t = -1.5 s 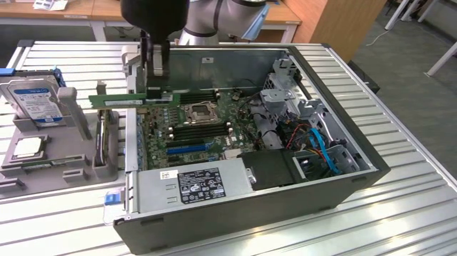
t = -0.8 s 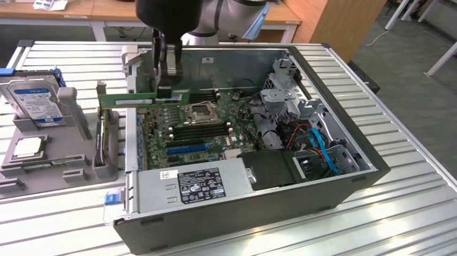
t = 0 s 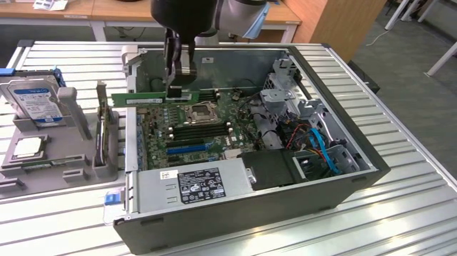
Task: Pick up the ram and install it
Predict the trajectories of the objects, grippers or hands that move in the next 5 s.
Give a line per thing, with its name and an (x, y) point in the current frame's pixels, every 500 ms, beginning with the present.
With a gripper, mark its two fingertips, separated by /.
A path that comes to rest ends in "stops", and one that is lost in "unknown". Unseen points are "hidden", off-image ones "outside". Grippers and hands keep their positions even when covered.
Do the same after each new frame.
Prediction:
green RAM stick: (156, 99) (160, 99) (163, 98) (167, 98) (173, 98) (183, 97) (192, 97) (201, 97) (209, 96) stops
gripper: (174, 96)/(174, 97) (175, 96)/(175, 97) (175, 96)/(175, 97) (180, 96)/(180, 97) (189, 96)/(190, 96) (199, 95)/(199, 96) (208, 95)/(208, 95) (217, 94)/(217, 95) (224, 94)/(224, 94) stops

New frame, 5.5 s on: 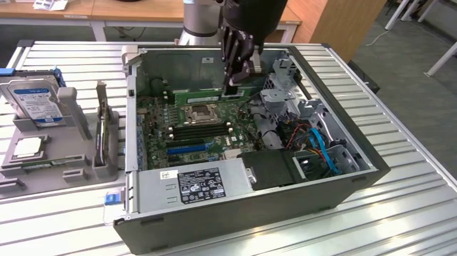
green RAM stick: (212, 97) (212, 96) (212, 95) (212, 93) (211, 92) (210, 88) (209, 85) (208, 82) (207, 80) (206, 78) (205, 75)
gripper: (227, 94)/(228, 95) (228, 94)/(228, 95) (228, 93)/(228, 94) (227, 91)/(227, 92) (225, 88)/(226, 89) (224, 85)/(224, 86) (223, 83)/(223, 83) (222, 80)/(222, 81) (221, 78)/(221, 78) (220, 75)/(220, 76) (219, 73)/(219, 74)

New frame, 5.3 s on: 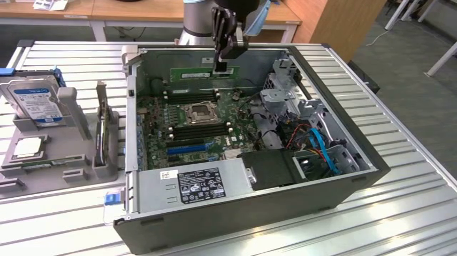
green RAM stick: (205, 73) (204, 72) (204, 71) (204, 72) (203, 75) (203, 78) (203, 81) (203, 84) (202, 86) (201, 89) (201, 91)
gripper: (218, 72)/(218, 72) (217, 70)/(217, 70) (217, 69)/(217, 70) (217, 70)/(217, 70) (216, 72)/(216, 73) (216, 76)/(216, 76) (215, 79)/(215, 80) (215, 82)/(215, 82) (214, 84)/(215, 85) (214, 87)/(214, 87) (214, 89)/(214, 90)

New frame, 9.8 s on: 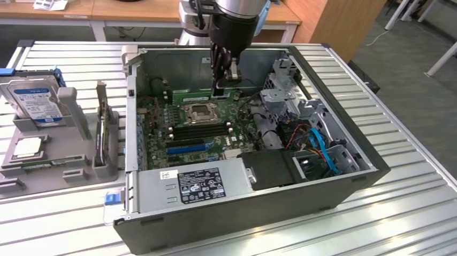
green RAM stick: (203, 98) (203, 98) (203, 100) (203, 101) (203, 103) (203, 104) (203, 105) (203, 106) stops
gripper: (216, 96)/(216, 96) (216, 96)/(216, 96) (215, 97)/(216, 98) (215, 99)/(215, 99) (215, 100)/(215, 101) (215, 101)/(215, 102) (215, 102)/(215, 103) stops

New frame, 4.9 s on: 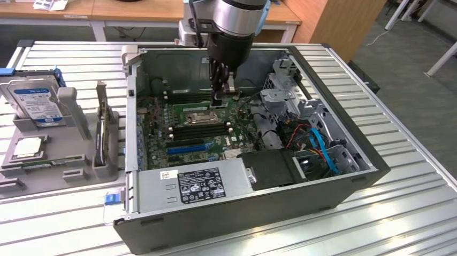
green RAM stick: (202, 108) (202, 110) (202, 111) (202, 113) (202, 115) (202, 116) (201, 118) (201, 118) stops
gripper: (214, 105)/(214, 106) (214, 107)/(214, 107) (214, 108)/(214, 109) (213, 110)/(214, 111) (213, 112)/(213, 112) (213, 113)/(213, 114) (213, 114)/(213, 115) (212, 116)/(213, 116) stops

